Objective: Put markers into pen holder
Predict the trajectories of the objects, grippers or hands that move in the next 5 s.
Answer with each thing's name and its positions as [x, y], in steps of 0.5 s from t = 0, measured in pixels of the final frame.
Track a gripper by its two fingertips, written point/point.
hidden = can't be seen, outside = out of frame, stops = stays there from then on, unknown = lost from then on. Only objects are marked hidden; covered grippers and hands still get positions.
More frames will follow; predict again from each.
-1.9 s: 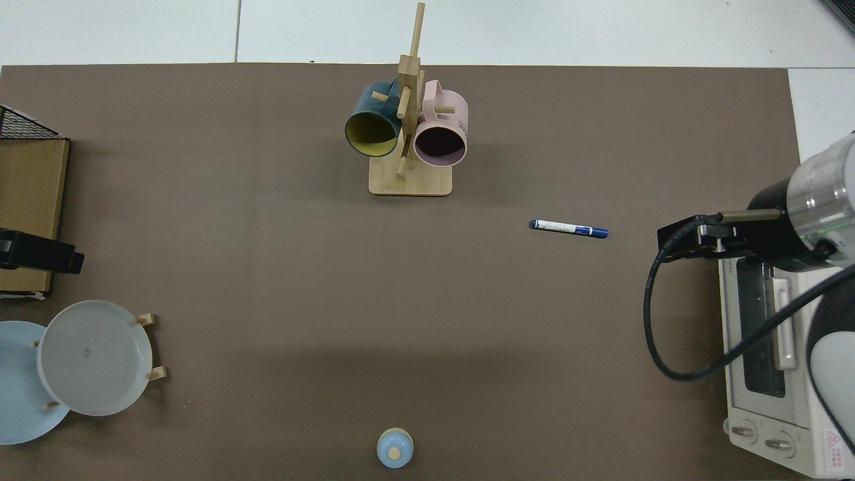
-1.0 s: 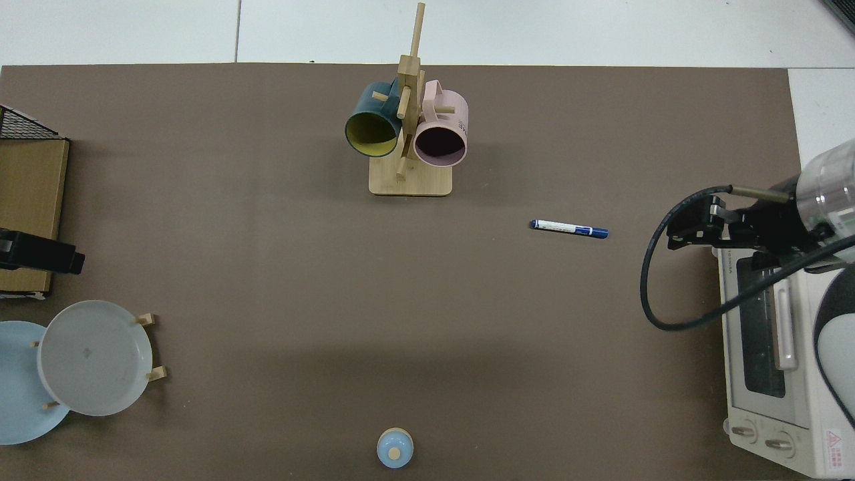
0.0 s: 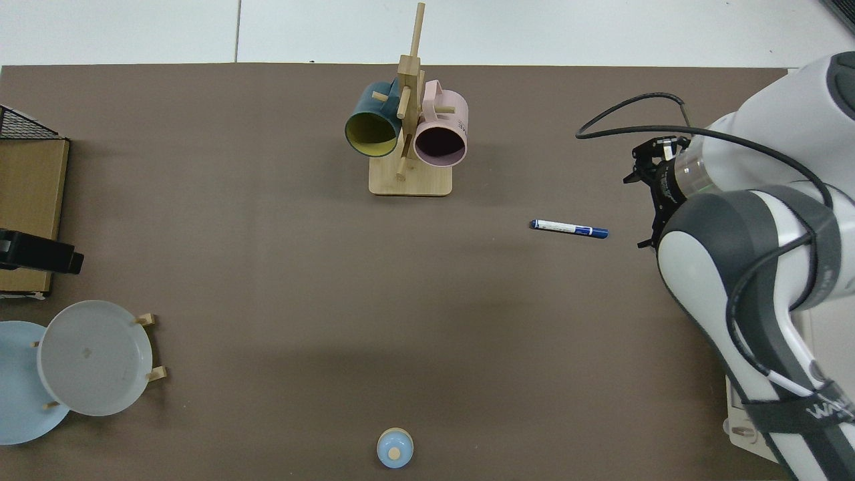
blue and white marker: [569, 228] [569, 228] [569, 228] [569, 228] [569, 228] [569, 228] [577, 225] [605, 230] [589, 248] [520, 273] [463, 292]
robot's left gripper: [73, 266]/outside [69, 267]/outside [70, 273]/outside [72, 276]/outside [72, 278]/outside [73, 279]/outside [73, 279]/outside [75, 279]/outside [82, 279]/[6, 268] [159, 291]/[108, 243] [231, 295]/[223, 220]
robot's right gripper: [643, 243]/[629, 184] [607, 227]/[599, 175] [585, 231]/[580, 184] [584, 236]/[579, 191] [581, 244]/[576, 202] [579, 243]/[576, 218] [585, 229]/[585, 221] [618, 233]/[617, 224] [617, 254]/[615, 243] [535, 278]/[534, 267] [487, 293]/[487, 281]

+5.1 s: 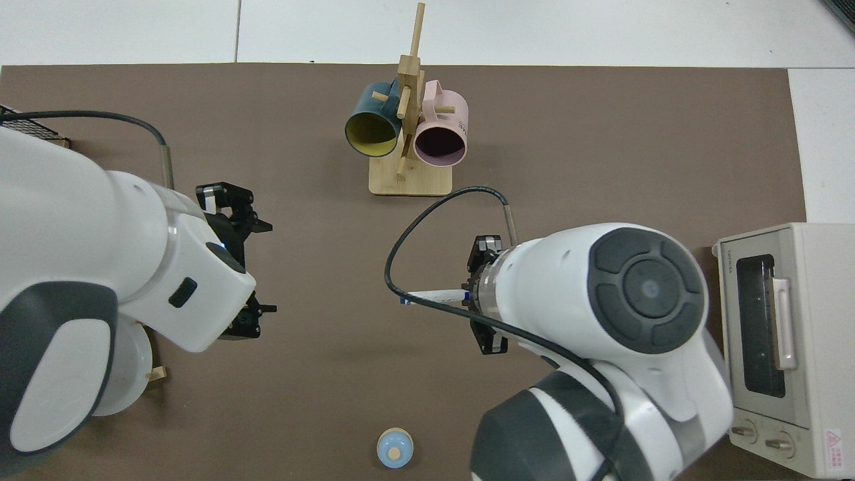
blue and white marker: [452, 297] [391, 304] [374, 302] [371, 299] [365, 295] [365, 292] [364, 289] [360, 285] [349, 264] [276, 261] [196, 245]
robot's left gripper: [268, 305]/[264, 232] [331, 325]/[329, 256] [361, 330]/[356, 266] [363, 326]/[358, 270] [370, 319]/[365, 276] [374, 302]/[370, 277] [373, 295]/[371, 283] [366, 290]/[364, 278] [335, 273]/[332, 261] [252, 273]/[248, 261] [169, 265]/[162, 253]
robot's right gripper: [470, 301]/[469, 289] [408, 310]/[408, 299] [405, 306]/[404, 294] [403, 302]/[402, 291] [396, 296]/[395, 284] [395, 295]/[394, 283] [395, 293]/[394, 282] [395, 296]/[393, 270] [463, 297]/[443, 233] [658, 264]/[600, 217] [725, 252]/[654, 227]

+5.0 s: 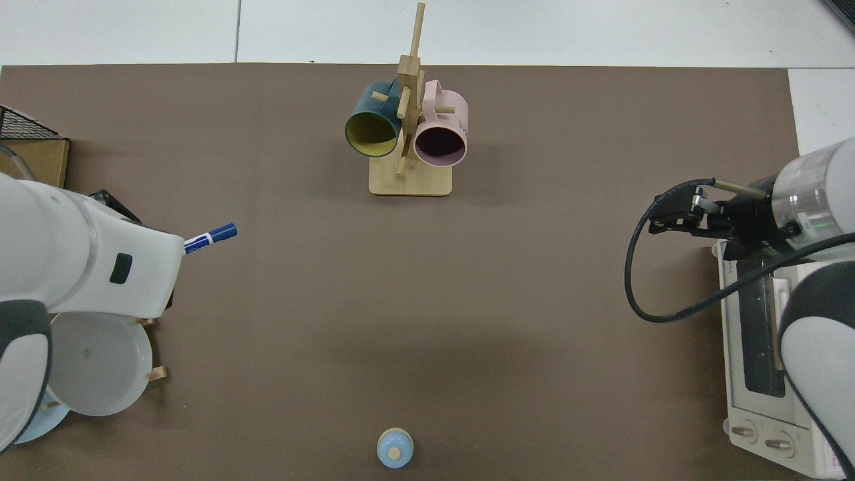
blue and white marker: [192, 244] [92, 238] [4, 223] hidden hidden hidden hidden hidden hidden hidden hidden
robot's left gripper: [165, 265]/[158, 253] [53, 265]/[44, 252] outside outside outside outside outside outside outside outside outside
robot's right gripper: [725, 252]/[654, 228] [744, 245]/[667, 226] [749, 238]/[671, 222] [744, 239]/[665, 226] [743, 247]/[664, 236] [749, 255]/[670, 242] stops

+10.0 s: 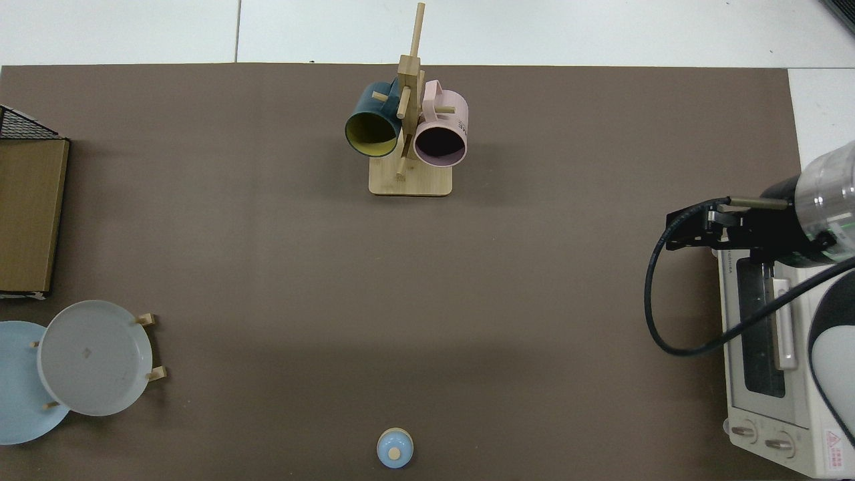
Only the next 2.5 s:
robot's left gripper: outside [31, 266]/outside [33, 254]/outside [33, 244]/outside [86, 241]/[13, 225] [84, 251]/[11, 235]

